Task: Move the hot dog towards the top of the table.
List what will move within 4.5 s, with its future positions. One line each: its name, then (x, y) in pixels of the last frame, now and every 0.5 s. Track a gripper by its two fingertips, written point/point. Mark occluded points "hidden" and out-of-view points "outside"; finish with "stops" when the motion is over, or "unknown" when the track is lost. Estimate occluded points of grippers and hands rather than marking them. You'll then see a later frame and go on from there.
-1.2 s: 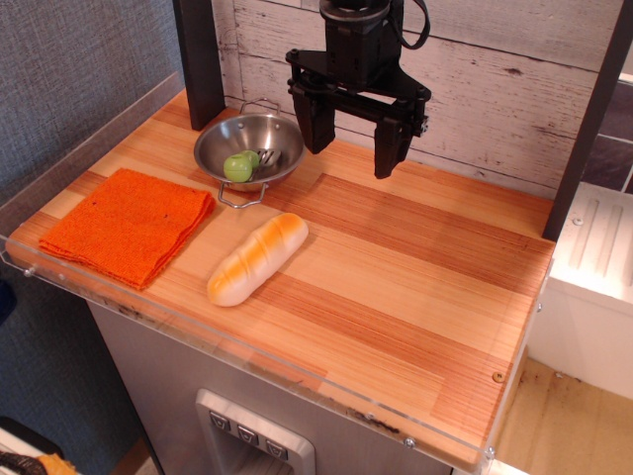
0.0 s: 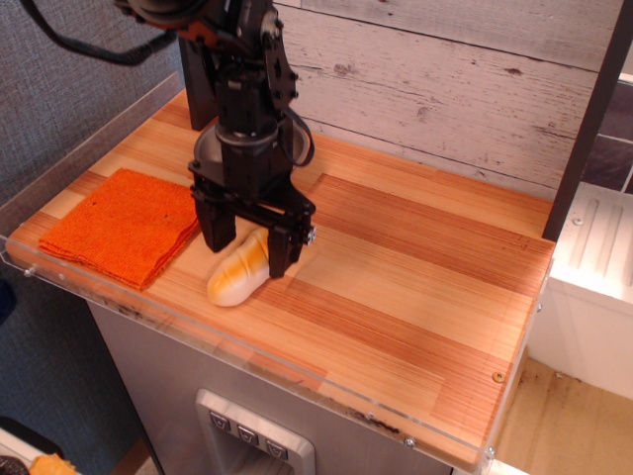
orange and cream hot dog bun: (258, 259) (256, 262) (287, 240) (381, 207) (446, 216) (458, 212) stops
black robot gripper: (219, 250)/(277, 276) (221, 267)/(272, 292) (258, 248)/(305, 271) (351, 220)/(402, 238) (415, 234)/(467, 246) (426, 228)/(477, 244) (421, 236)/(488, 254) (345, 197)/(413, 217) (280, 178)/(349, 200) (241, 189)/(310, 210)

